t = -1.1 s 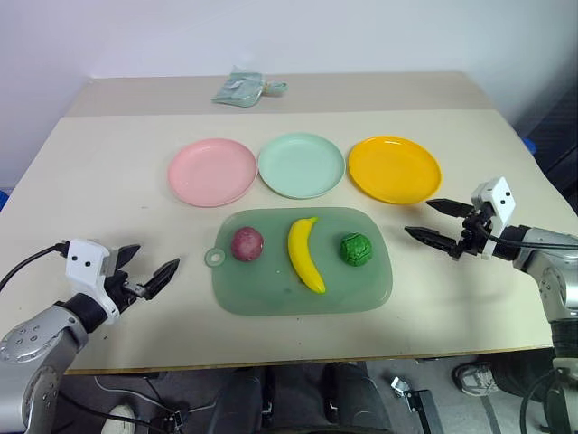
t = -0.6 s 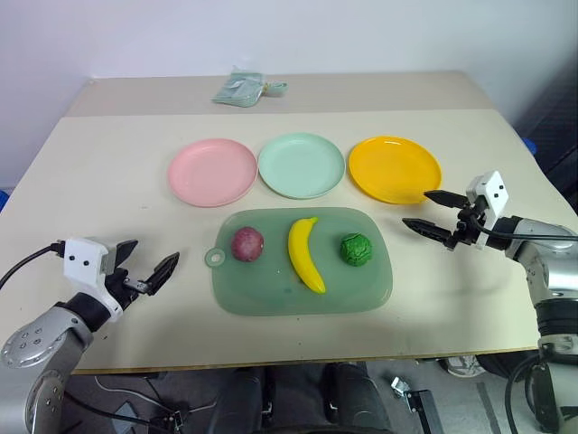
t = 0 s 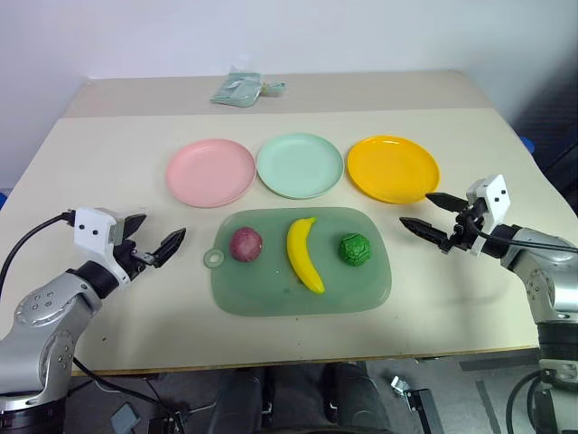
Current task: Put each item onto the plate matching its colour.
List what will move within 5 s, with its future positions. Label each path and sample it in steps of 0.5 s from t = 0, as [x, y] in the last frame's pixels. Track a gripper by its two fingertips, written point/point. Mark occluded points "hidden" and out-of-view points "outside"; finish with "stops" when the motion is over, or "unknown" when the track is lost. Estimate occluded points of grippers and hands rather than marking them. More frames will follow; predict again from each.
purple-red round fruit: [247, 244] [248, 244] [251, 239] [239, 211] [198, 171] [201, 173] [201, 173] [201, 173] [199, 173] [194, 174] [199, 173]
yellow banana: [303, 255] [304, 255] [308, 255] [308, 255] [308, 255] [308, 255] [304, 253] [290, 233] [310, 181] [388, 161] [392, 174]
left gripper: [146, 214]/[186, 228] [173, 212]/[208, 228] [242, 215]/[266, 243] [230, 202]/[252, 218] [183, 162]/[208, 167] [176, 173]/[208, 181] [223, 242]/[245, 275] [229, 242]/[252, 277] [237, 242]/[260, 277] [262, 241]/[285, 278] [261, 239]/[284, 276]
right gripper: [425, 195]/[399, 218] [405, 189]/[381, 215] [376, 208]/[358, 244] [374, 218]/[355, 254] [361, 208]/[342, 244] [350, 209]/[327, 241] [317, 231]/[295, 257] [304, 233]/[290, 253] [324, 186]/[310, 206] [385, 155]/[371, 180] [367, 190]/[348, 221]

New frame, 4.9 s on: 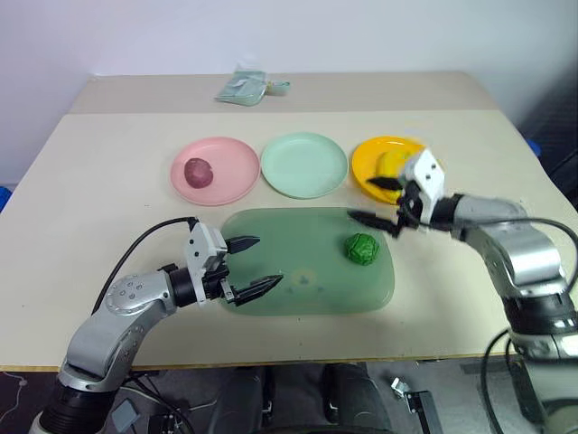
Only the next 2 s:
small green cabbage: [361, 249] [365, 246] [321, 190] [301, 173] [301, 175]
left gripper: [260, 239]/[284, 276] [266, 241]/[287, 278] [241, 233]/[267, 267] [194, 228]/[226, 254] [158, 229]/[194, 250]
right gripper: [367, 180]/[347, 212] [368, 229]/[355, 256] [326, 177]/[310, 196] [336, 163]/[317, 185] [386, 168]/[361, 199]

